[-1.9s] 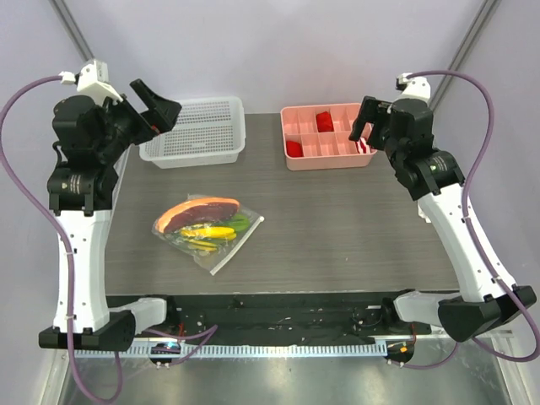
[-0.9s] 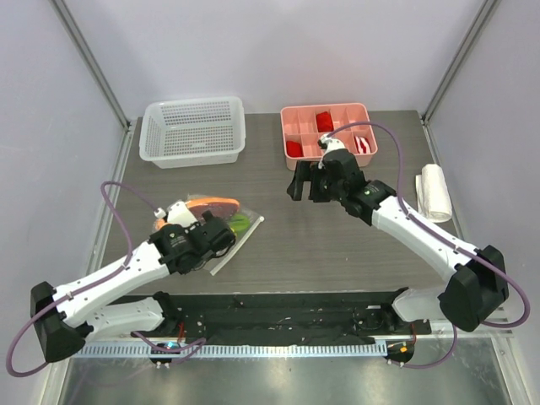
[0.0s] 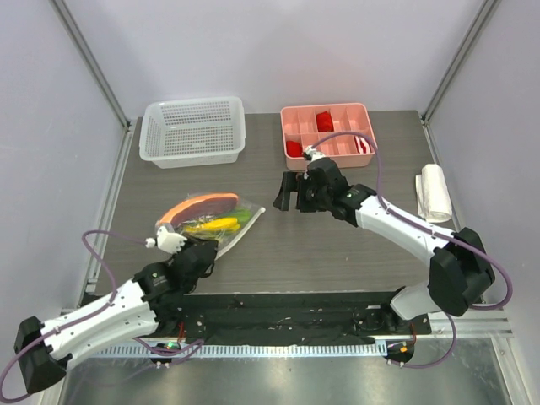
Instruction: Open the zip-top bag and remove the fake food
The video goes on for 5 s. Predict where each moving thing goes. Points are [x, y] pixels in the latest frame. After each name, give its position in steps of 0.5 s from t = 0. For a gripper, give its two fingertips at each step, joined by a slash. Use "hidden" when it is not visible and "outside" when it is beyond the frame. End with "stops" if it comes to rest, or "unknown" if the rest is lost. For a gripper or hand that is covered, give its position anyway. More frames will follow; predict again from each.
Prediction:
clear polka-dot zip-top bag: [209, 224] [227, 234] [233, 238] [232, 240] [234, 233] [236, 232] [239, 227] [243, 215] [246, 224] [247, 230] [248, 230]
yellow banana bunch: [211, 227] [225, 237] [231, 242] [231, 245] [235, 237] [238, 237] [239, 231] [246, 222] [250, 231] [251, 237] [251, 238]
dark red meat slice with orange rind: [197, 209] [214, 222] [221, 228] hidden hidden hidden hidden hidden hidden [251, 224] [251, 225]
green fake fruit: [241, 216] [256, 224] [262, 229] [262, 231] [267, 218] [268, 215] [266, 214] [260, 197] [266, 208] [270, 216] [271, 216]
yellow-orange fake fruit: hidden [245, 220] [246, 221] [249, 223] hidden hidden [259, 237] [261, 219] [268, 230] [271, 237] [271, 237]
robot's left gripper: [215, 240]/[215, 240] [224, 212]/[224, 212] [233, 213]/[233, 213] [233, 218]/[233, 218] [221, 201]/[246, 202] [245, 196]/[266, 211] [245, 199]/[246, 200] [240, 202]/[240, 202] [247, 210]/[248, 210] [249, 214]/[249, 214] [250, 215]/[250, 215]
robot's right gripper: [275, 204]/[301, 205] [274, 205]/[292, 220] [273, 210]/[286, 228] [277, 222]/[277, 222] [277, 197]/[277, 197] [276, 195]/[276, 195] [271, 192]/[274, 194] [287, 204]/[306, 193] [285, 209]/[297, 188] [278, 208]/[284, 187] [277, 200]/[281, 183]

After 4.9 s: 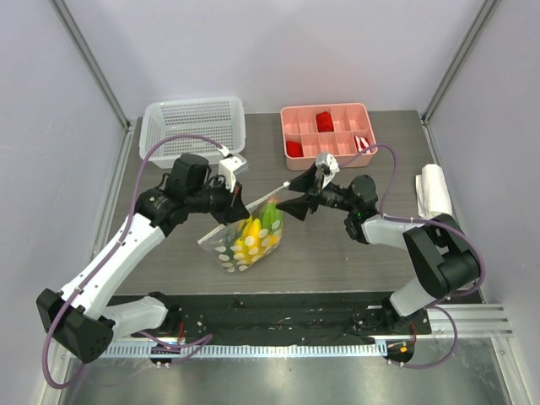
clear polka-dot zip-top bag: [247, 230] [250, 232] [252, 234] [252, 234] [252, 234] [252, 234] [257, 229] [267, 218] stops
yellow banana bunch: [251, 237] [251, 240] [251, 242] [251, 242] [251, 242] [251, 242] [255, 237] [266, 227] stops
dark red meat slice with orange rind: [251, 224] [252, 226] [254, 227] [254, 227] [254, 227] [254, 227] [259, 223] [269, 213] stops
green fake fruit: [271, 216] [270, 217] [270, 219] [270, 219] [270, 219] [270, 219] [275, 213] [286, 201] [288, 199] [287, 203] [287, 204]
yellow-orange fake fruit: [271, 237] [270, 238] [270, 240] [270, 240] [270, 240] [270, 240] [275, 234] [286, 223] stops
robot's left gripper: [250, 215]/[250, 215] [249, 214]/[249, 214] [271, 171]/[283, 178] [281, 174]/[292, 182] [277, 182]/[283, 188] [281, 186]/[282, 187] [266, 193]/[267, 194] [240, 220]/[240, 220] [223, 235]/[238, 237] [250, 180]/[262, 182] [261, 194]/[268, 196]
robot's right gripper: [277, 204]/[282, 185] [278, 190]/[278, 190] [277, 193]/[277, 193] [277, 192]/[277, 192] [276, 192]/[276, 192] [277, 191]/[277, 191] [280, 186]/[280, 185] [295, 174]/[295, 174] [297, 173]/[297, 173] [294, 179]/[294, 179] [293, 179]/[293, 179]

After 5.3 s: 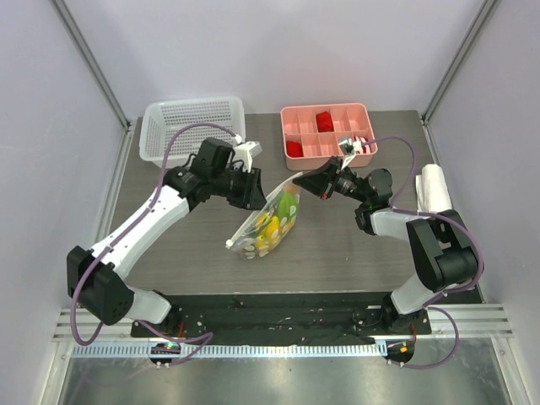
clear polka-dot zip-top bag: [268, 219] [272, 212] [281, 217] [285, 221] [294, 212] [292, 213] [292, 211] [290, 211] [290, 211] [290, 208] [288, 203]
yellow banana bunch: [267, 230] [272, 225] [282, 228] [287, 231] [295, 223] [294, 225] [294, 225] [293, 225] [292, 225] [291, 220] [288, 209]
dark red meat slice with orange rind: [270, 213] [268, 212] [269, 217] [273, 220] [290, 205] [289, 205] [287, 204] [287, 204] [288, 204] [288, 204] hidden
green fake fruit: [287, 204] [281, 197] [290, 206] [296, 213] [301, 199] [297, 201] [297, 201] [293, 198] [294, 201] [294, 202] hidden
yellow-orange fake fruit: [286, 224] hidden hidden hidden [318, 214] [314, 213] [309, 211] [310, 211] [308, 211] [308, 211] hidden
robot's left gripper: [262, 205]/[269, 207] [266, 197]/[266, 197] [279, 196]/[279, 196] [279, 194]/[279, 194] [256, 179]/[272, 183] [285, 186]/[293, 188] [285, 208]/[298, 212] [281, 203]/[289, 205] [288, 206]/[296, 209] [293, 211]/[295, 211] [293, 187]/[295, 187]
robot's right gripper: [293, 179]/[293, 179] [289, 158]/[296, 159] [300, 176]/[323, 184] [316, 214]/[319, 215] [301, 189]/[301, 189] [295, 189]/[296, 189] stops

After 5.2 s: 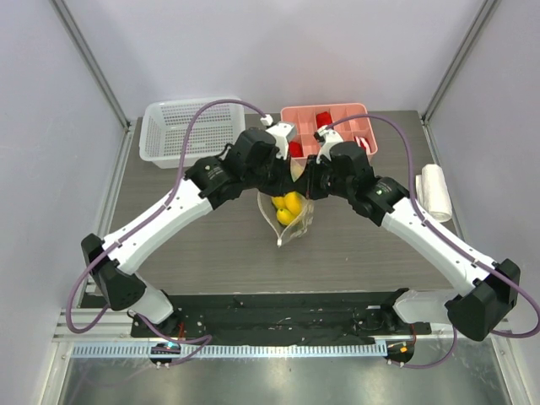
clear polka-dot zip-top bag: [288, 201] [294, 192] [297, 190] [301, 193] [302, 193] [301, 194] [300, 195] [297, 201] [295, 206] [295, 209] [297, 211]
yellow banana bunch: [287, 205] [277, 203] [228, 173] [192, 136] [209, 127] [217, 130] [215, 135] stops
dark red meat slice with orange rind: hidden [298, 180] [298, 184] [300, 188] [301, 188] [300, 189] [297, 191] [294, 195] [291, 199] [291, 202] [293, 204]
green fake fruit: hidden [277, 181] [279, 196] [285, 212] [288, 215] [289, 215] [287, 216] [284, 222] [284, 229] stops
yellow-orange fake fruit: hidden [304, 211] [307, 211] [314, 214] [316, 214] [316, 213] [314, 213] [311, 217] [310, 221] [310, 224] [308, 229]
white perforated basket: [193, 132] [193, 132] [193, 132] [193, 132] [200, 130] stops
robot's left gripper: [291, 185]/[293, 186] [269, 173]/[270, 173] [225, 160]/[226, 160] [179, 113]/[180, 112] [209, 112]/[209, 111] [192, 135]/[203, 118] [243, 130]/[259, 127] [296, 193]/[308, 198] [288, 186]/[293, 188] [280, 185]/[293, 187] [282, 185]/[298, 187]
robot's right gripper: [294, 186]/[294, 186] [301, 181]/[301, 181] [306, 180]/[306, 180] [309, 181]/[310, 181] [309, 182]/[309, 182] [307, 183]/[307, 182] [303, 183]/[304, 183] [298, 188]/[298, 188] [298, 192]/[298, 192] stops

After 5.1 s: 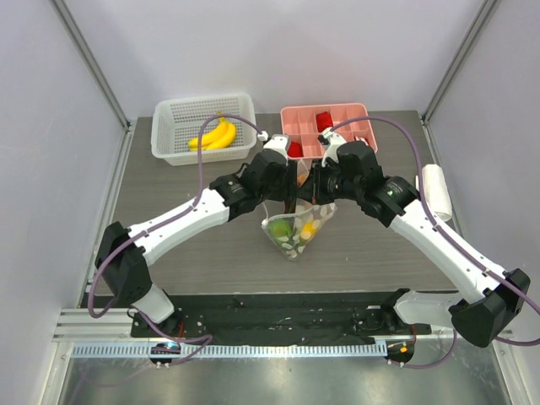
dark red meat slice with orange rind: [293, 204] [304, 215] [298, 208] [294, 207] [294, 207] [292, 207] [290, 209] [293, 208] stops
yellow-orange fake fruit: [308, 230] [307, 238] [309, 236] [309, 235] [309, 235] [300, 218] [300, 205] [308, 221] [312, 231] [310, 233] [308, 234]
robot's left gripper: [282, 186]/[297, 188] [298, 195]/[301, 196] [290, 190]/[290, 190] [288, 209]/[298, 212] [288, 214]/[297, 217] [291, 206]/[292, 206] [295, 187]/[295, 187] [289, 188]/[299, 191] [290, 207]/[297, 209] [286, 192]/[301, 195] [293, 196]/[306, 200]

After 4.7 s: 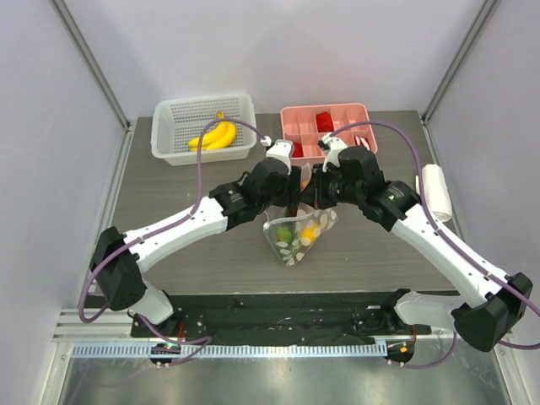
green fake fruit: [283, 235] [283, 231] [283, 228] [284, 228] [285, 234] [286, 239] [285, 243] [284, 247] [284, 245] stops
robot's left gripper: [284, 189]/[301, 193] [298, 197]/[309, 202] [310, 200]/[311, 200] [302, 193]/[302, 193] [283, 197]/[283, 197] [292, 202]/[293, 202] [301, 200]/[302, 200] [304, 196]/[316, 201] [298, 194]/[313, 198] [295, 188]/[308, 191] [297, 188]/[308, 190]
robot's right gripper: [299, 198]/[299, 198] [298, 199]/[298, 199] [301, 199]/[301, 199] [309, 195]/[309, 195] [314, 198]/[314, 198] [306, 201]/[307, 201] stops

